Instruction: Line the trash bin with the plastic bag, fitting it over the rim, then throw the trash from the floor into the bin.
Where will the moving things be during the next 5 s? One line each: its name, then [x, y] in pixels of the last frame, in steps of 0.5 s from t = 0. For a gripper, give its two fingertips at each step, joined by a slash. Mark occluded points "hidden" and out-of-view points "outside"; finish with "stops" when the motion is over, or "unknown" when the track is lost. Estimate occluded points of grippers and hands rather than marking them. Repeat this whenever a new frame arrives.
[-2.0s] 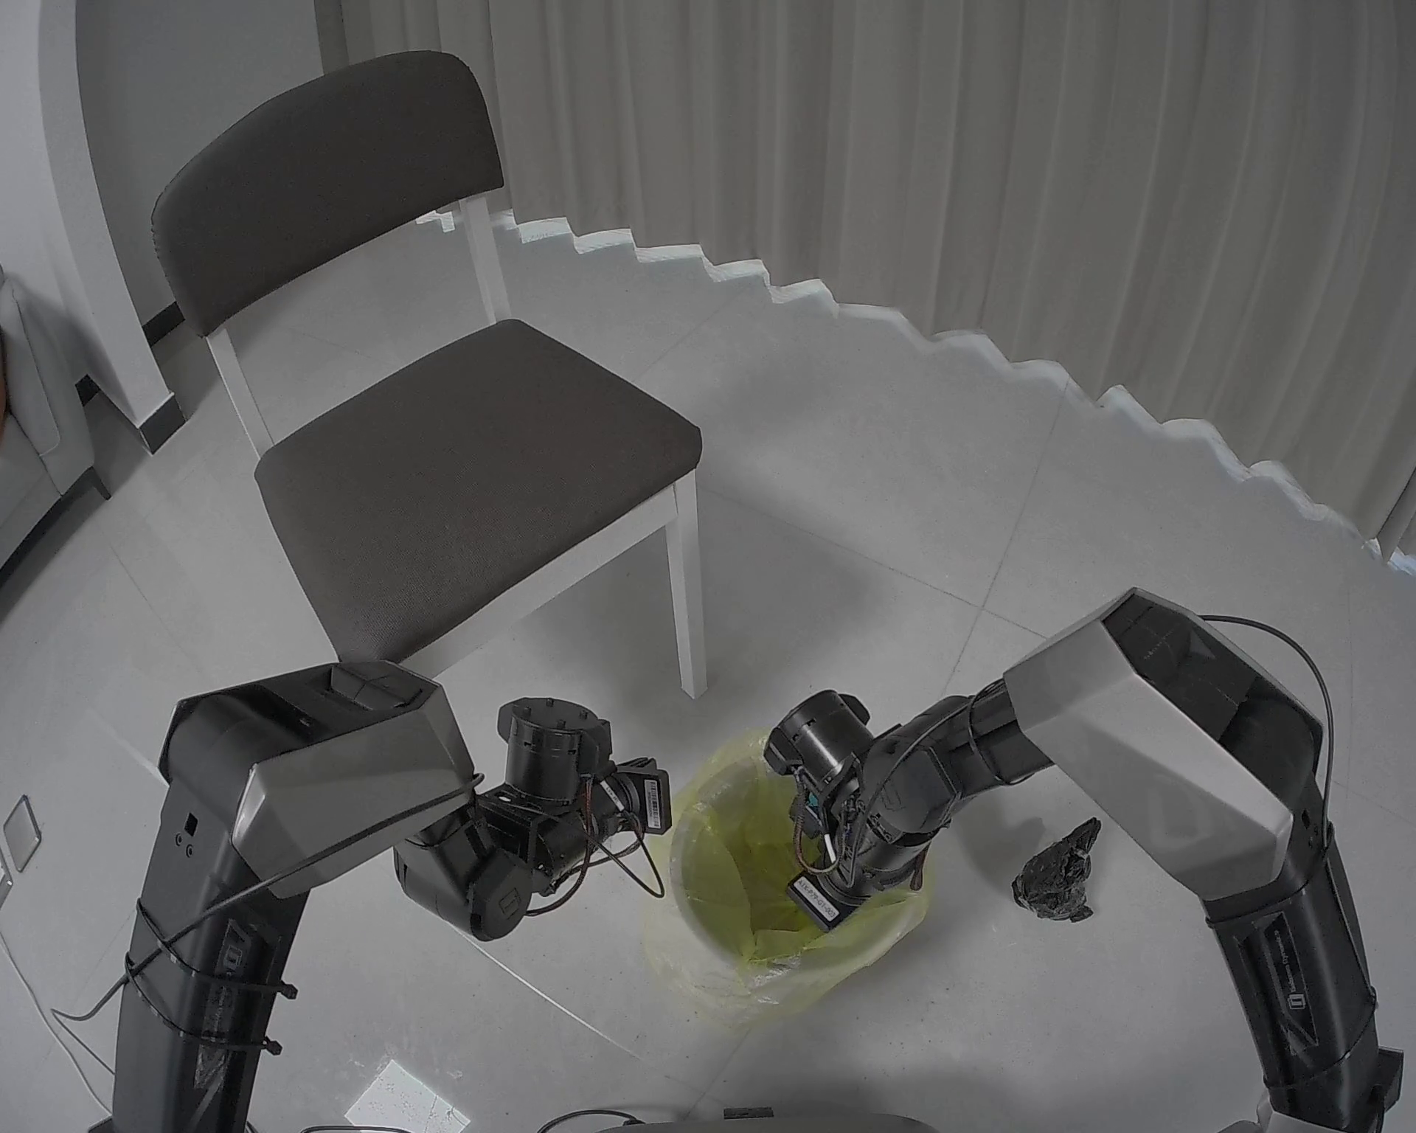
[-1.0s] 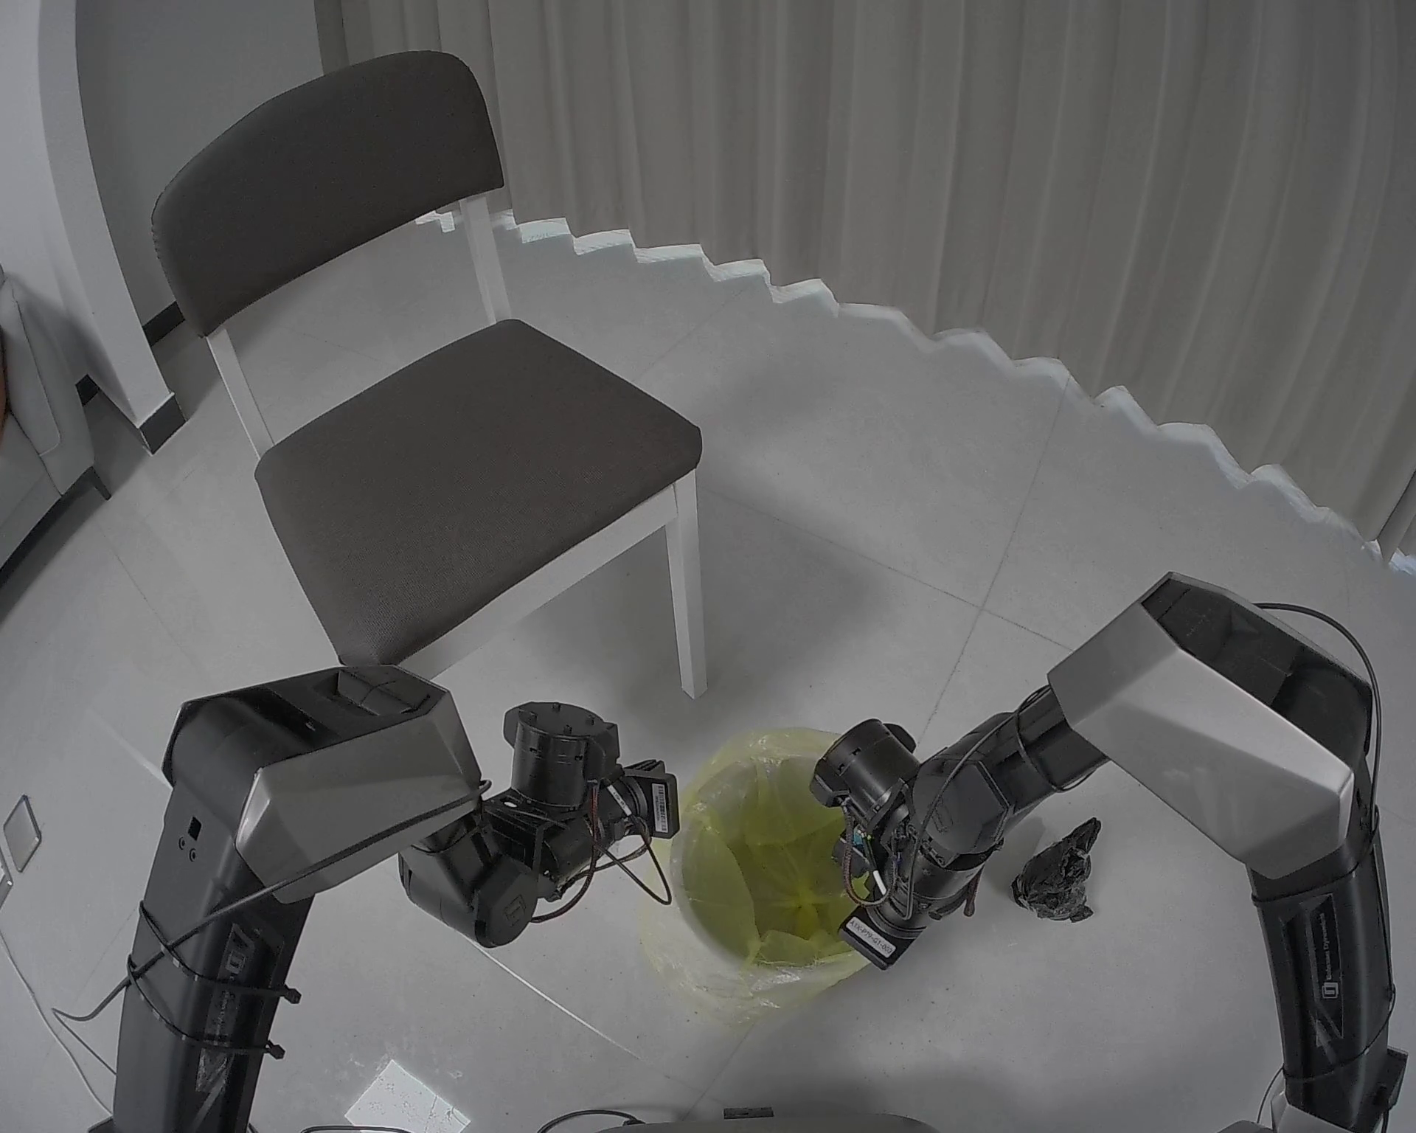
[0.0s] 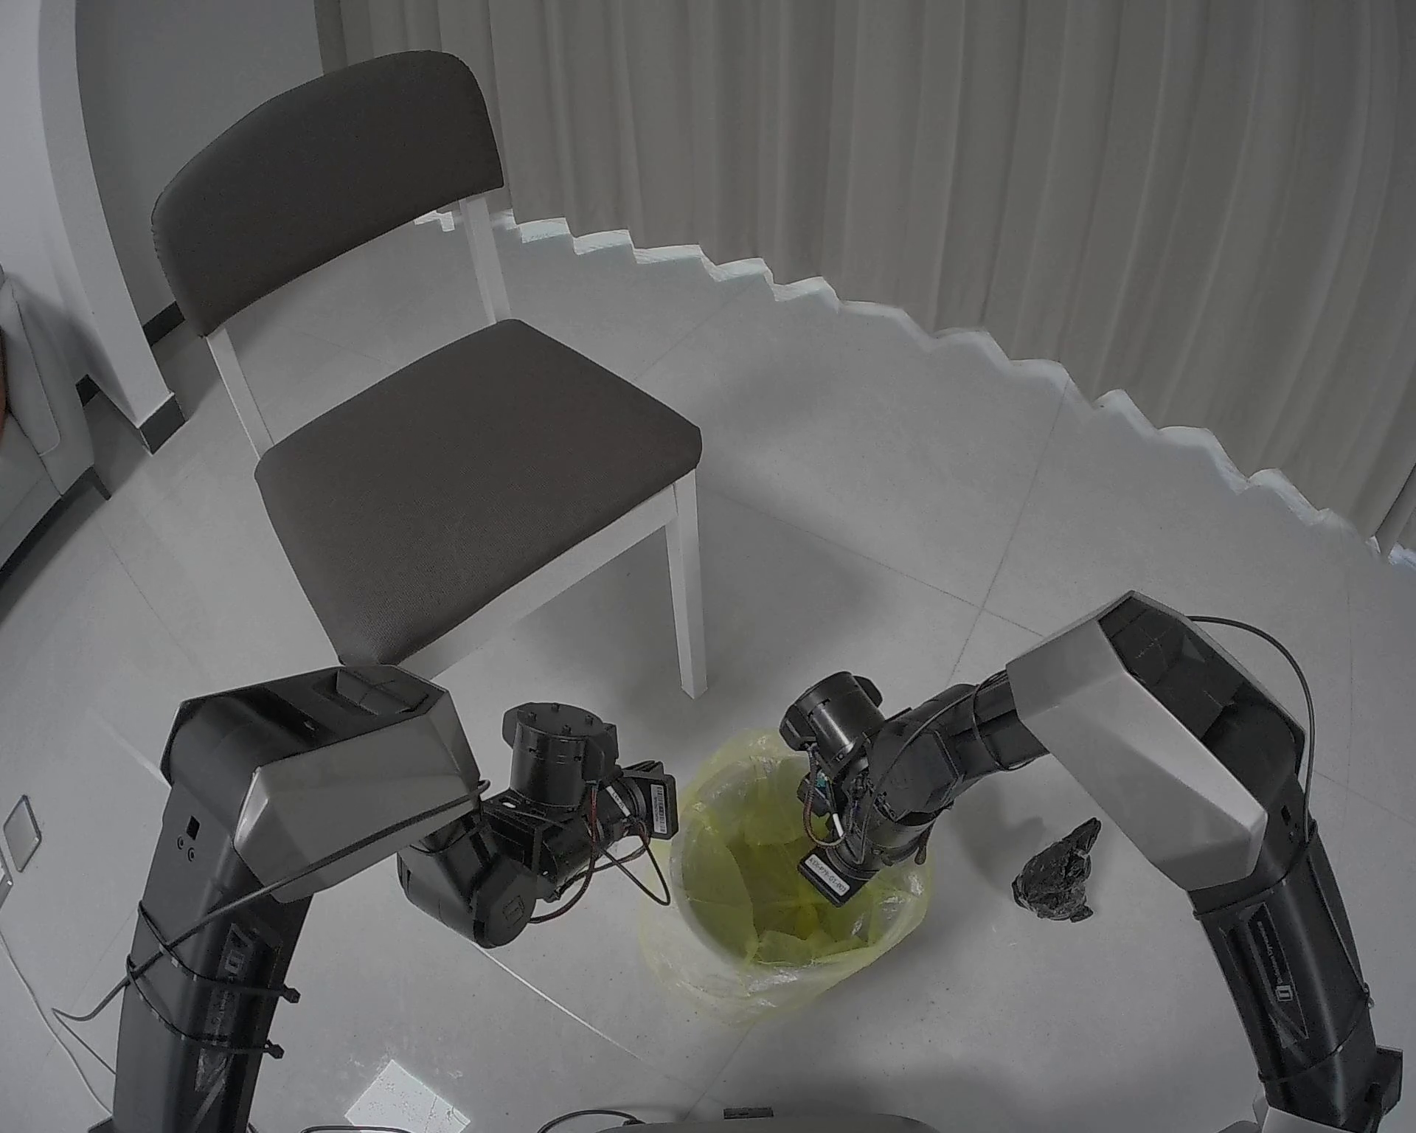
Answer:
yellow plastic bag: [785, 874] [794, 871] [796, 870] [825, 856] [815, 869] [803, 879] [803, 881] [801, 885] [797, 887] [800, 882] [799, 872]
white trash bin: [788, 867] [790, 869] [792, 870] [826, 858] [812, 871] [803, 881] stops
robot's right gripper: [844, 871]/[847, 868] [902, 858]/[905, 855] [926, 834]/[930, 831] [928, 796]/[932, 793] [933, 789]/[936, 787] [931, 777]/[934, 774] [905, 781]/[908, 779] [918, 813]/[921, 811] [977, 767]/[981, 765] [996, 783]/[1066, 756] [1011, 794]/[1081, 767]

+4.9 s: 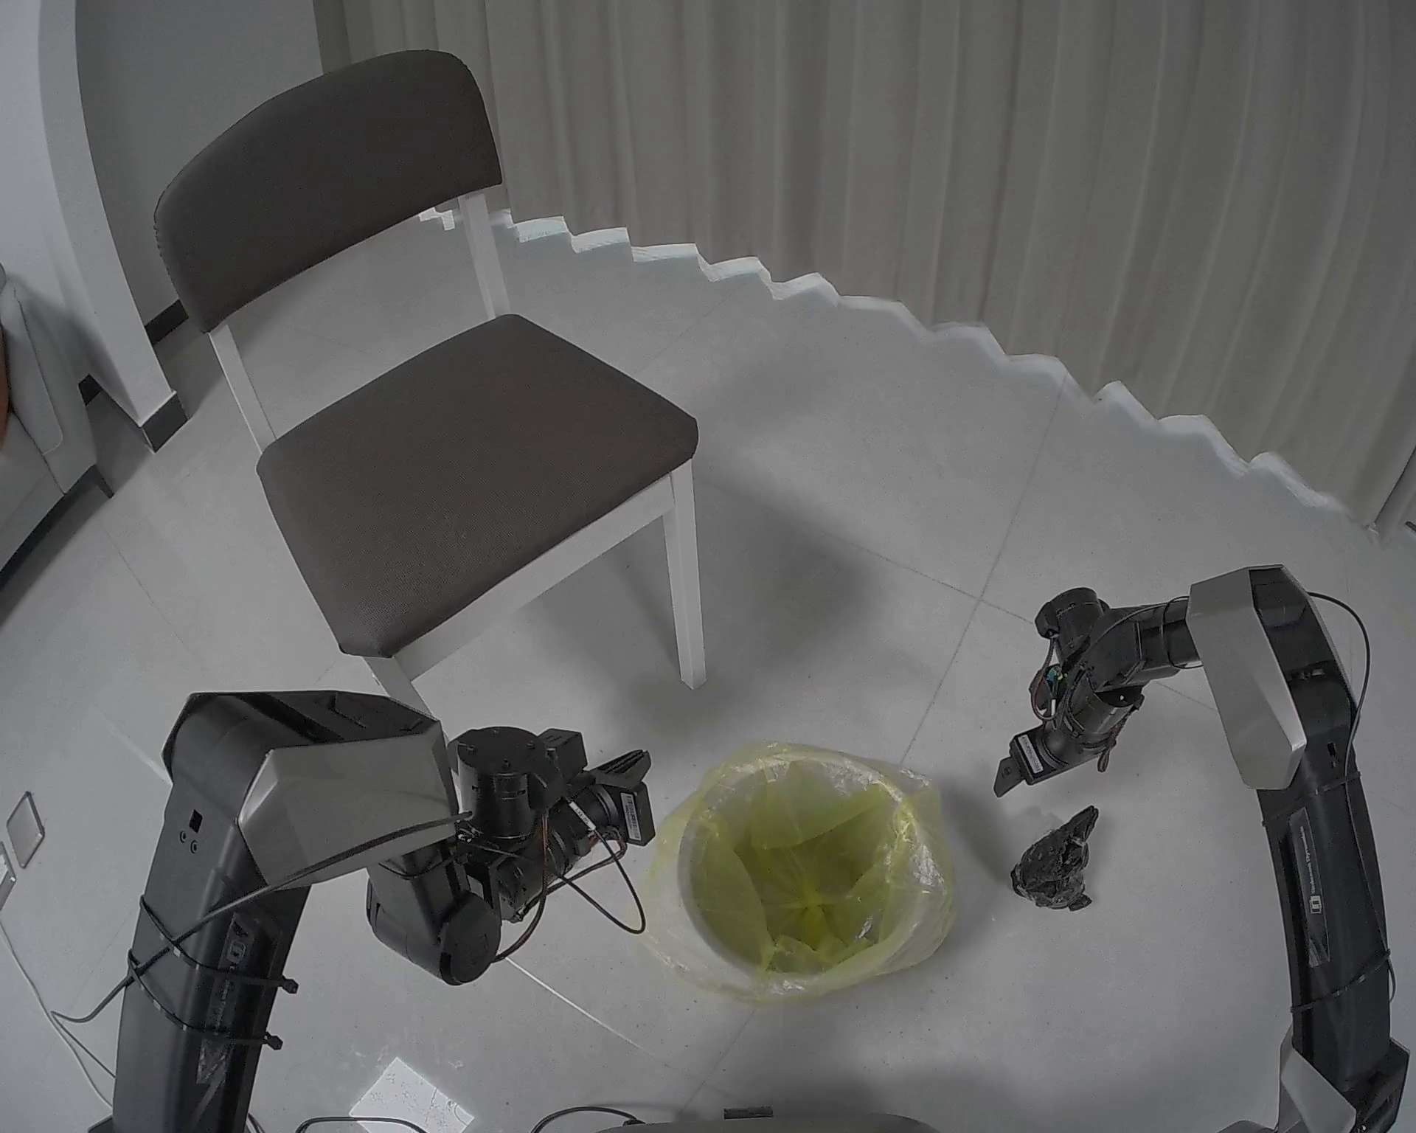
crumpled black and clear plastic trash: [1053, 861] [1053, 859] [1053, 864] [1053, 869] [1044, 774] [950, 686] [825, 805] [805, 926] [805, 911] [805, 896] [799, 891]
robot's left gripper: [643, 763]/[648, 764] [647, 781]/[652, 782] [649, 785]/[654, 785] [647, 788]/[652, 789] [648, 784]/[653, 785] [651, 771]/[656, 773] [655, 745]/[660, 746] [653, 724]/[658, 725] [654, 725]/[659, 726] [652, 731]/[657, 732] [653, 739]/[658, 741]
robot's right gripper: [1006, 793]/[1076, 766] [1026, 794]/[1094, 769] [1033, 859]/[1099, 832] [1045, 876]/[1087, 859] [1063, 787]/[1066, 785] [976, 671]/[980, 668] [855, 813]/[859, 809] [849, 973]/[852, 968] [830, 925]/[833, 921] [844, 904]/[847, 900] [801, 908]/[804, 905]

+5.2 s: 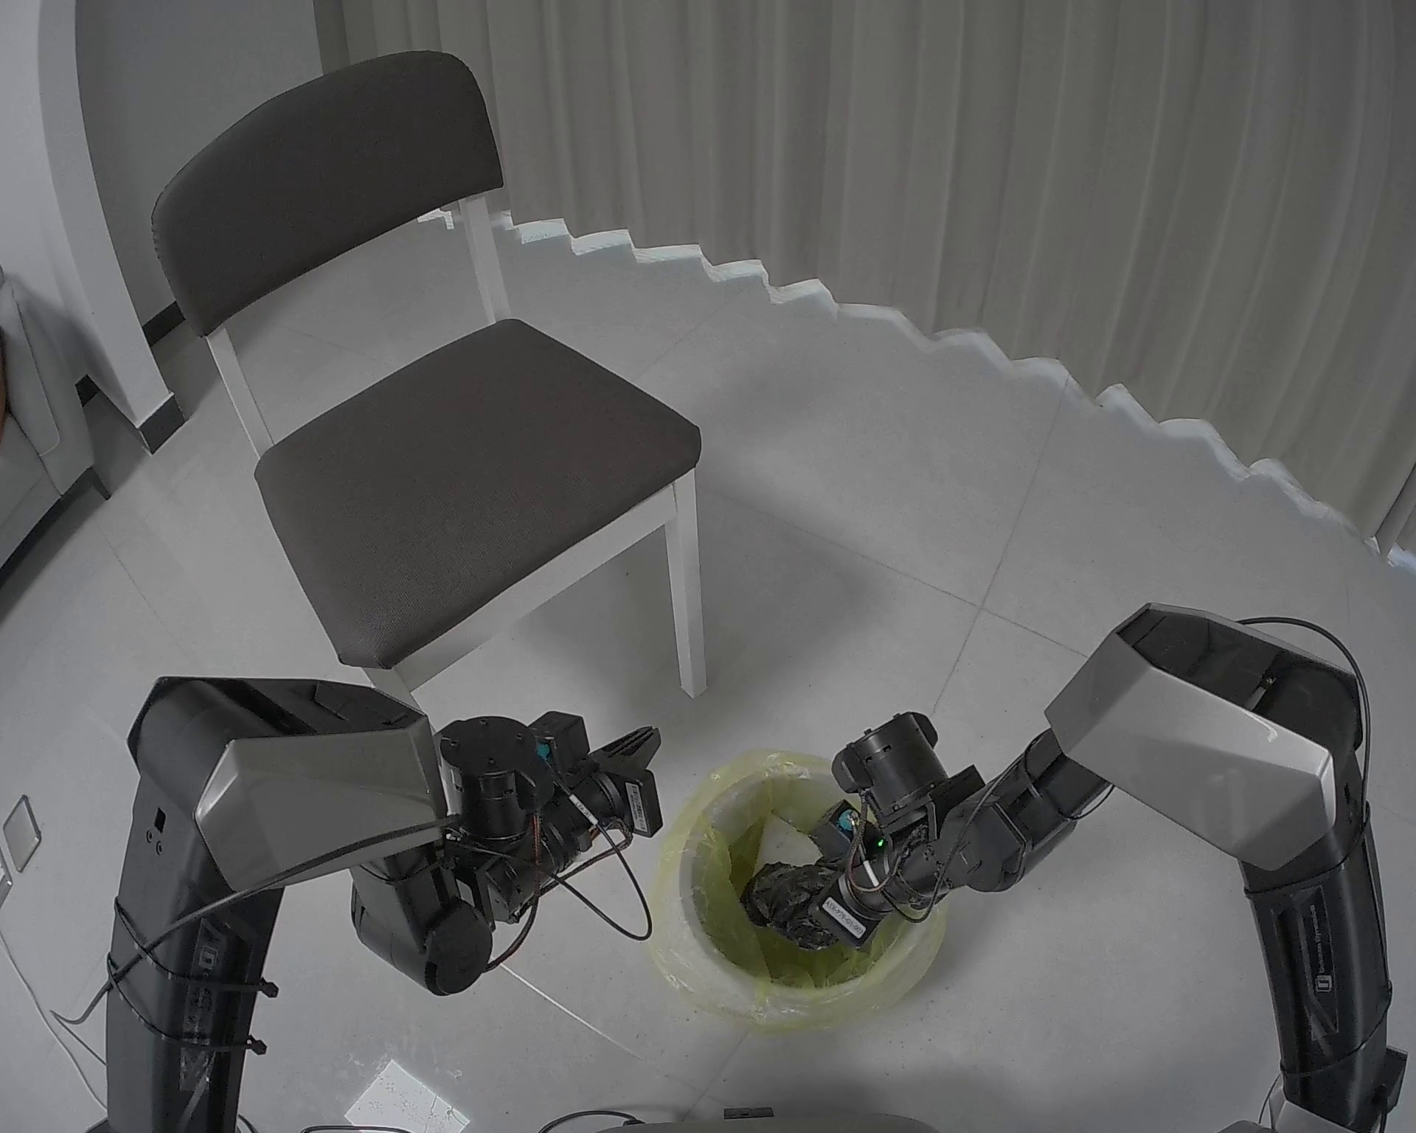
crumpled black and clear plastic trash: [794, 892] [809, 899] [810, 906] [794, 916] [795, 917] [801, 918] [799, 920] [801, 918] [804, 916] [804, 917] [794, 924]
robot's right gripper: [822, 902]/[826, 899] [808, 922]/[870, 854] [885, 867]/[952, 810] [898, 840]/[966, 788] [885, 850]/[948, 808] [913, 832]/[921, 827] [920, 812]/[923, 810] [932, 801]/[935, 799] [904, 779]/[907, 777] [881, 791]/[884, 790] [859, 812]/[915, 784]

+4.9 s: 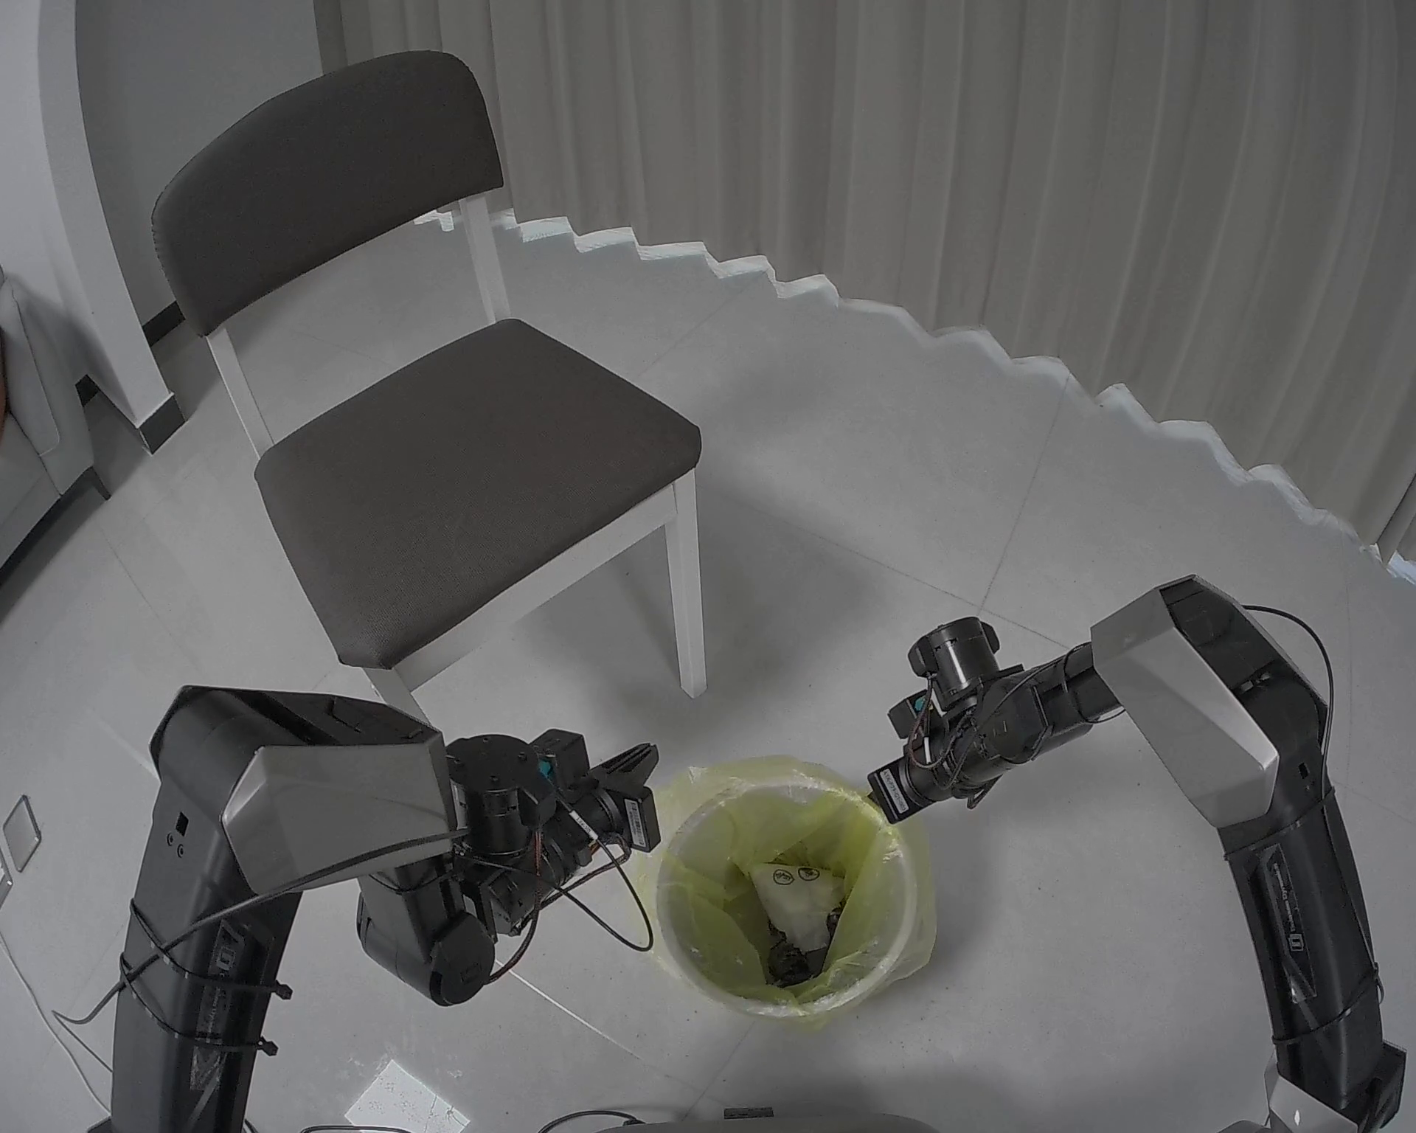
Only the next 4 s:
yellow plastic bag: [794, 887] [763, 903] stops
robot's left gripper: [652, 756]/[657, 757] [655, 744]/[660, 745] [643, 710]/[648, 711] [473, 599]/[478, 599] [177, 656]/[181, 657] [55, 917]/[58, 921] [71, 969]/[74, 972] [71, 939]/[76, 941] [116, 975]/[121, 977]
robot's right gripper: [870, 807]/[898, 794] [880, 796]/[951, 763] [920, 738]/[999, 701] [1046, 645]/[1137, 610] [1259, 631]/[1342, 597] [1411, 854]/outside outside [1357, 929]/outside [1337, 948]/[1411, 901]

